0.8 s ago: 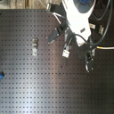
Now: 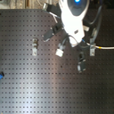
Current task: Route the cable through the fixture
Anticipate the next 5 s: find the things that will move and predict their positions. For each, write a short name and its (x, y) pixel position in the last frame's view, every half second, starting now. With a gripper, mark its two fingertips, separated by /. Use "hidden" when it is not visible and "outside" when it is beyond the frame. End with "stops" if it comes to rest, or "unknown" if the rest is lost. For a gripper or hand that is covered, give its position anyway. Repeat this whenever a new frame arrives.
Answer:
white cable with colored marks: (73, 34) (73, 32) (73, 31) (73, 30) (72, 29) (72, 29) (72, 28) (72, 27) stops
robot's right gripper: (68, 29)/(67, 28) (65, 33)/(64, 32) (64, 37)/(64, 35) (64, 35)/(64, 34) (63, 34)/(64, 33) (63, 33)/(63, 32) (62, 33)/(63, 32) (62, 29)/(63, 29) (62, 30)/(63, 29) (61, 29)/(62, 29) (62, 28)/(63, 27)

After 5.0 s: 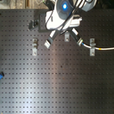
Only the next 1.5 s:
robot's right gripper: (62, 28)/(63, 27) (62, 27)/(63, 27) (61, 27)/(62, 27) (59, 30)/(60, 29)

